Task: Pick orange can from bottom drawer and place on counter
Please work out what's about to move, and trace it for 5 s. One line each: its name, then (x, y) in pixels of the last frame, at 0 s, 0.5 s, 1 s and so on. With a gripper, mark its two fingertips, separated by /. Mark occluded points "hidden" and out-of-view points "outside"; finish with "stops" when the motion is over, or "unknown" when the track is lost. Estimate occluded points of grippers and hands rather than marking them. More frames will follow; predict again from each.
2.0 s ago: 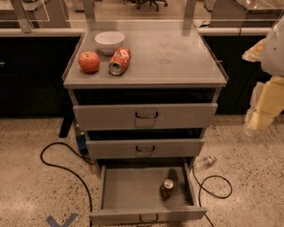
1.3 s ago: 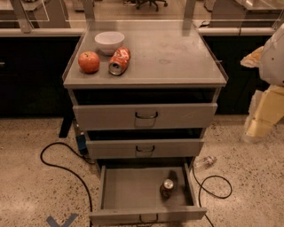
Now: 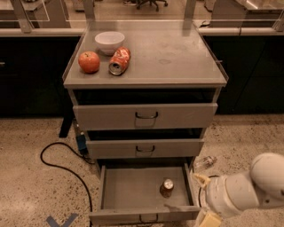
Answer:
robot gripper: (193, 176)/(197, 225) (189, 181)/(194, 225) (190, 176)/(197, 225) (180, 170)/(199, 222) (181, 167)/(201, 219) (170, 180)/(181, 225) (166, 184)/(172, 225) (173, 183)/(171, 225) (180, 183)/(170, 225) (189, 184)/(175, 225) (189, 181)/(171, 219)

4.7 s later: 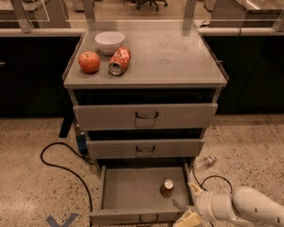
robot gripper: (189, 184)/(175, 225) (189, 179)/(169, 215) (188, 178)/(167, 209) (187, 178)/(167, 207) (185, 178)/(167, 204) (183, 180)/(165, 206) (181, 181)/(163, 208) (180, 179)/(163, 203) (178, 177)/(161, 200) (176, 177)/(160, 198) (174, 178)/(161, 196)

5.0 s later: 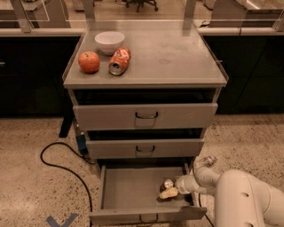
orange can: (167, 188) (167, 189) (166, 189) (166, 187) (168, 181) (171, 171) (172, 169) (178, 156) (193, 120) (198, 107) (197, 95)
robot gripper: (174, 178)/(161, 196) (170, 182)/(162, 192) (169, 183)/(162, 191) (169, 180)/(162, 189) (170, 174)/(163, 183) (173, 163)/(165, 175) (174, 160)/(166, 174) (179, 147)/(171, 160) (194, 110)/(185, 125) (199, 97)/(190, 112) (197, 84)/(189, 99)

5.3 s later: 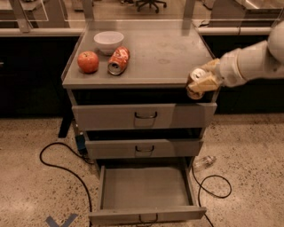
orange can: (196, 83) (193, 62) (193, 55) (189, 58) (181, 67) (179, 66) (175, 63) stops
robot gripper: (196, 72)/(189, 87) (192, 49)/(186, 66) (192, 42)/(186, 59) (188, 44)/(183, 61) (182, 53)/(177, 68) (179, 51)/(173, 66) (175, 48)/(170, 63) (176, 48)/(170, 63) (176, 48)/(170, 63) (177, 46)/(171, 65) (182, 41)/(173, 71)

